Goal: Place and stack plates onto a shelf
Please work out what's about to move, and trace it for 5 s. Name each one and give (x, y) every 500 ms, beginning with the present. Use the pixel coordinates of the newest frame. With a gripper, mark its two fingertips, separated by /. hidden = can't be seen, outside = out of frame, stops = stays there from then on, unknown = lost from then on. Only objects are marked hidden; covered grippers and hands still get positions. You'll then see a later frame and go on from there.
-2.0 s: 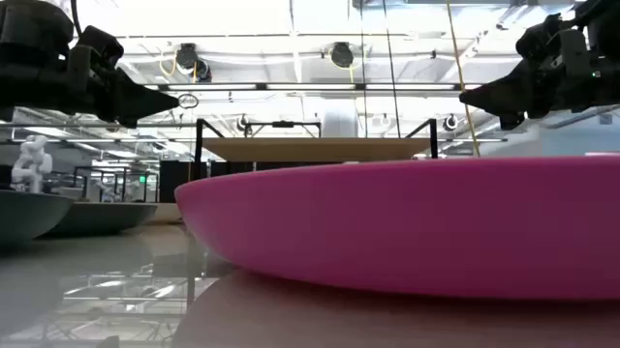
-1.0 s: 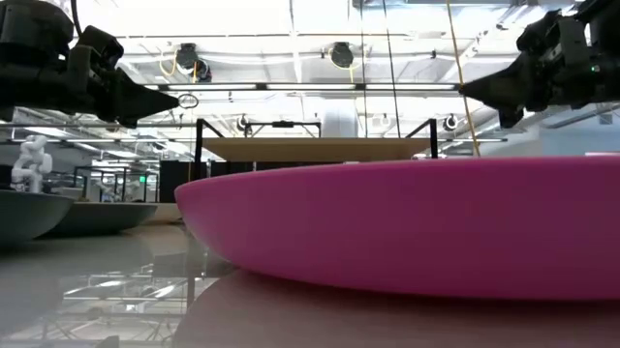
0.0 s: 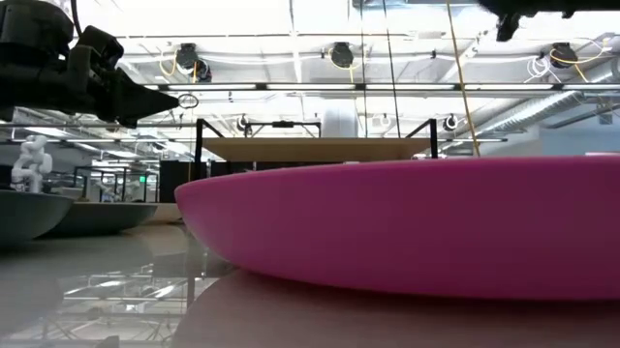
pink plate: hidden hidden hidden hidden hidden hidden (465, 117) (384, 67) (362, 109) (379, 124) (382, 130)
robot's right gripper: outside (449, 84)/(450, 84) (468, 174)/(472, 164) (491, 216)/(495, 203) (498, 230)/(500, 224) (485, 211)/(485, 211) (444, 102)/(444, 102) (366, 44)/(366, 44) (364, 115)/(364, 115) (363, 118)/(363, 118) (355, 110)/(357, 110)

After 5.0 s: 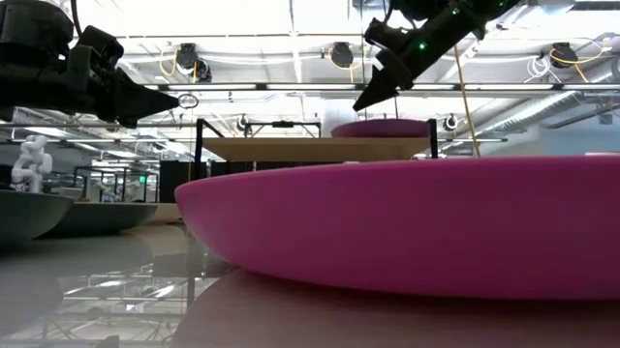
pink plate: (382, 130) (382, 130) (376, 128) (365, 128) (357, 130) stops
robot's left gripper: (178, 103)/(178, 103) (178, 103)/(178, 103) (178, 103)/(178, 103) (178, 103)/(178, 103) (178, 103)/(178, 103) (178, 103)/(178, 103) (178, 103)/(178, 103) (178, 103)/(178, 103) (178, 103)/(178, 103) (180, 88)/(180, 88) (171, 67)/(171, 67)
robot's right gripper: (355, 110)/(357, 110) (374, 126)/(376, 124) (365, 118)/(365, 118) (358, 113)/(358, 113) (347, 126)/(347, 126) (347, 94)/(348, 94) (343, 51)/(343, 54) (347, 12)/(344, 17) (357, 18)/(355, 23) outside outside

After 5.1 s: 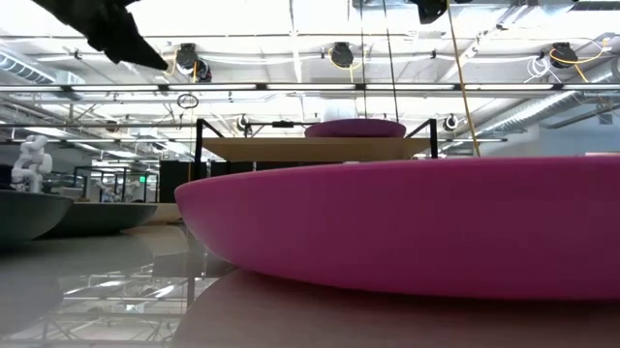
beige plate: (136, 213) (136, 213) (136, 213) (134, 211) (127, 204) (156, 153) (210, 73) (300, 74) (349, 101) (353, 115) (353, 124)
robot's left gripper: (168, 72)/(168, 72) (160, 132)/(159, 132) (153, 180)/(152, 183) (149, 205)/(150, 211) (142, 215)/(142, 216) (147, 144)/(148, 144) (207, 49)/(207, 49) (308, 68)/(308, 68) (337, 100)/(337, 101) (324, 81)/(324, 91) outside

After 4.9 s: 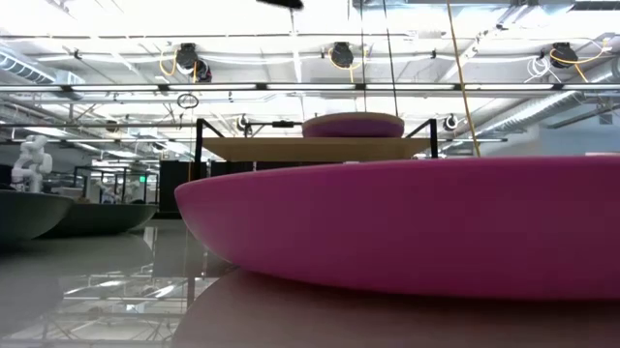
dark green plate: hidden hidden hidden hidden hidden hidden hidden hidden (366, 163) (362, 118) (357, 66)
robot's left gripper: (298, 6)/(299, 6) outside outside outside outside stops
robot's right gripper: outside outside outside (382, 66)/(380, 68) (370, 139)/(369, 138) (374, 184)/(369, 182) (375, 173)/(367, 177) (386, 226)/(379, 220) (379, 218)/(377, 217) (352, 8)/(352, 8) (342, 59)/(342, 59)

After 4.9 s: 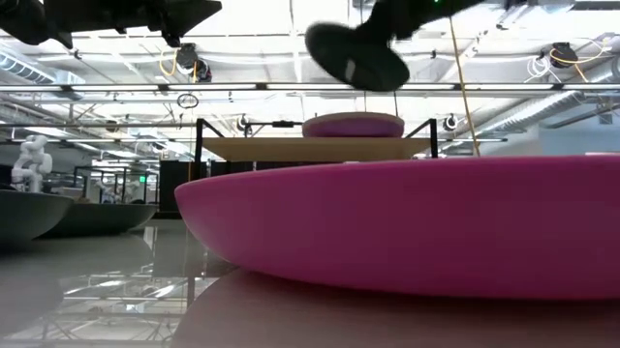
dark green plate: (357, 57) (355, 102) (355, 114) stops
dark green plate: (83, 218) (83, 218) (83, 218) (83, 218) (83, 218) (81, 217) (79, 216) (76, 209) (77, 204) (85, 219) (85, 219)
robot's left gripper: (221, 4)/outside (221, 4)/outside (221, 6)/outside (224, 29)/(218, 18) (240, 39)/(215, 39) (167, 129)/(133, 134) (139, 176)/(126, 176) (128, 209)/(119, 216) (131, 211)/(123, 218) (136, 175)/(121, 181) (72, 131)/(36, 134)
robot's right gripper: (343, 42)/(343, 42) (339, 92)/(340, 91) (337, 89)/(344, 86) (332, 64)/(339, 65) outside outside outside outside outside outside outside

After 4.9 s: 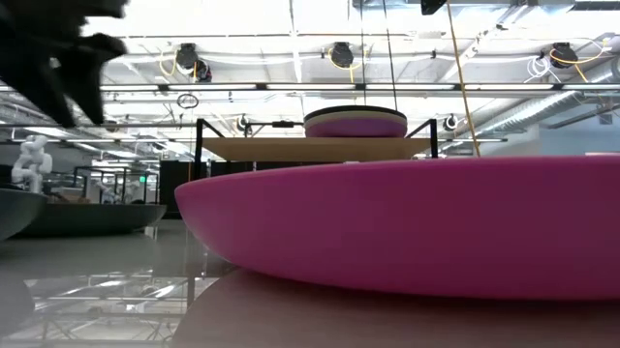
dark green plate: (85, 219) (85, 219) (96, 201) (106, 182) (187, 57) (305, 31) (348, 80) (352, 105) (351, 114) stops
robot's left gripper: (99, 126)/(70, 129) outside outside outside (119, 44)/(118, 45) (282, 41)/(282, 42) (324, 90)/(324, 90) (328, 111)/(325, 115) (330, 80)/(323, 88) outside (268, 8)/(269, 1)

